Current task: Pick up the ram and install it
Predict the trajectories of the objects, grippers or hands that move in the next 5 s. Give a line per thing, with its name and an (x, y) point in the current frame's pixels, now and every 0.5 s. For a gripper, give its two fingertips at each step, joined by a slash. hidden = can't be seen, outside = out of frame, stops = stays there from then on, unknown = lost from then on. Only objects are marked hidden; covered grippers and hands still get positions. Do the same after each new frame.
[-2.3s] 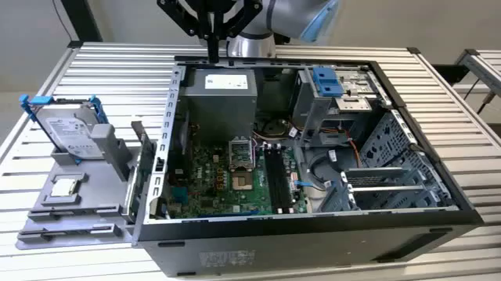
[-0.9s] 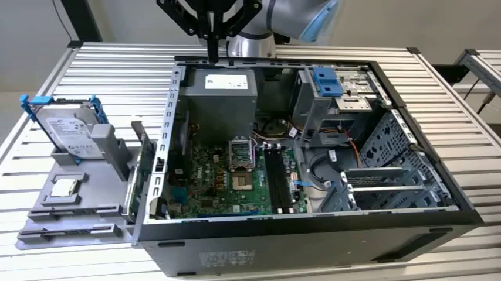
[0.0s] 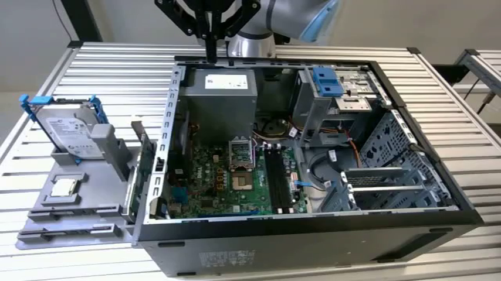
black robot gripper: (210, 62)/(214, 62) (206, 62)/(211, 62) (202, 62)/(206, 62) (193, 62)/(198, 62) (186, 62)/(190, 62) (180, 62)/(185, 62) (175, 62)/(180, 62) (166, 62)/(171, 62) (155, 62)/(160, 62) (143, 62)/(149, 62) (135, 62)/(140, 62)

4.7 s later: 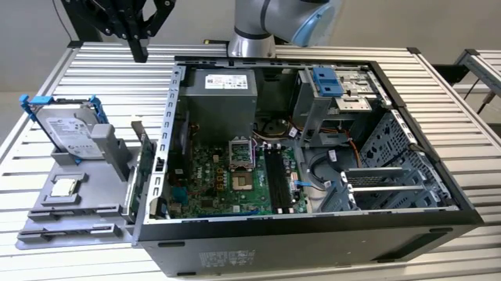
black robot gripper: (139, 62)/(144, 62) (132, 62)/(138, 62) (125, 62)/(130, 62) (114, 62)/(120, 62) (103, 62)/(108, 62) (90, 62)/(96, 62) (78, 62)/(83, 62) (65, 62)/(71, 62) (54, 62)/(60, 62) (43, 62)/(49, 62) (33, 62)/(38, 62)

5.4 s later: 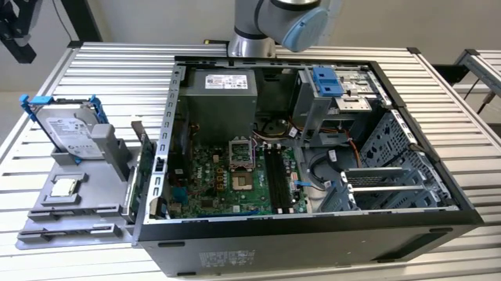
black robot gripper: (24, 62)/(30, 62) (20, 68)/(26, 68) (16, 73)/(22, 73) (12, 78)/(18, 78) (8, 84)/(13, 84) (1, 97)/(5, 97) outside outside outside outside outside

